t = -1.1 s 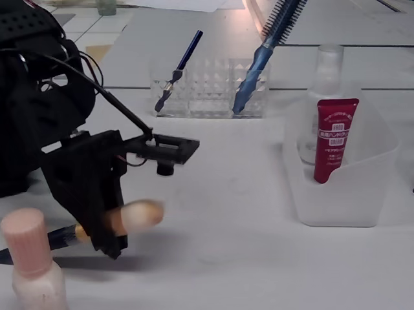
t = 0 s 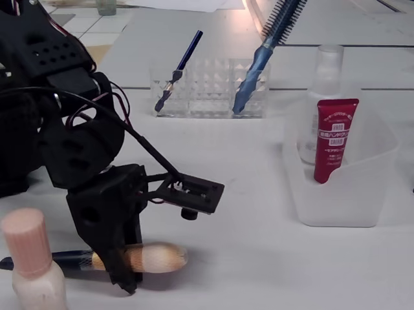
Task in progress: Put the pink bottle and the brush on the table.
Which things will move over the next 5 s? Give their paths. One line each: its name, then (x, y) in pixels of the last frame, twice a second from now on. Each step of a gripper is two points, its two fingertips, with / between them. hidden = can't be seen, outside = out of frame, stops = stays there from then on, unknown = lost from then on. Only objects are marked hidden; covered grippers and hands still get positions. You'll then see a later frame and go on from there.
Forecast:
makeup brush with navy and gold handle: (97, 260) (103, 264) stops
gripper: (136, 286)/(138, 282) (146, 281)/(151, 272) (146, 277)/(161, 253) (146, 250)/(171, 216) (177, 193)/(230, 153) (242, 126)/(270, 96) (260, 62)/(267, 48) (219, 87)/(219, 87) (171, 135)/(171, 134) (156, 149)/(156, 149) (154, 151)/(154, 150)

